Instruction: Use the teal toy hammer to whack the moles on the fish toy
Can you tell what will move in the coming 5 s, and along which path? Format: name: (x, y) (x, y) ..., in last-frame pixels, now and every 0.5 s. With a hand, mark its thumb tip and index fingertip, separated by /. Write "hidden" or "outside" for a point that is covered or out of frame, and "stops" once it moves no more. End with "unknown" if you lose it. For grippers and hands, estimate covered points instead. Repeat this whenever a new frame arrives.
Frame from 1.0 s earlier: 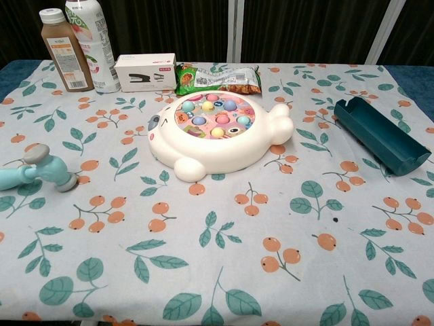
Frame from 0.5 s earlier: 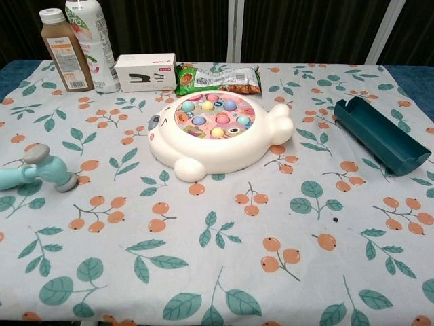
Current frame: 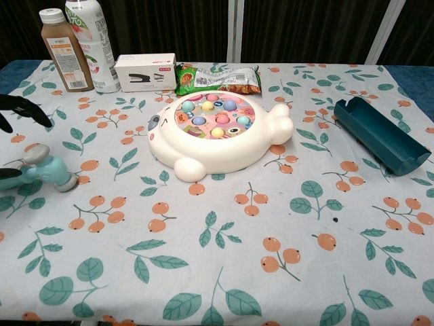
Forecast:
teal toy hammer: (35, 173) (35, 173) (35, 173) (35, 173) (35, 173) (37, 165) (66, 121) (149, 67) (180, 85) (178, 96) (178, 99)
black and silver robot hand: (22, 173)/(51, 126) (28, 183)/(48, 147) (31, 183)/(46, 151) (34, 183)/(45, 153) (34, 182)/(44, 154) (37, 172)/(42, 148) (66, 129)/(66, 109) (149, 74)/(150, 56) (182, 92)/(185, 76) (181, 101)/(184, 87) (182, 104)/(185, 91)

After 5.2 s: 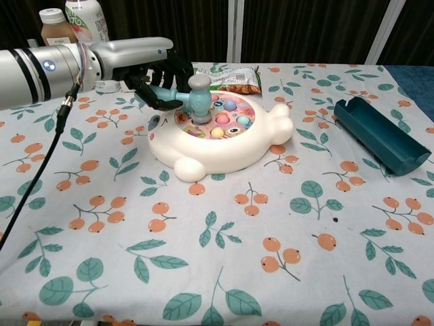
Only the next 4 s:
teal toy hammer: (178, 98) (163, 85) (118, 91) (105, 126) (103, 126) (102, 124) stops
black and silver robot hand: (182, 103)/(185, 90) (167, 91)/(169, 76) (121, 97)/(122, 82) (110, 132)/(114, 114) (105, 133)/(117, 112) (104, 131)/(119, 109) (89, 117)/(107, 82) (71, 100)/(92, 49) outside

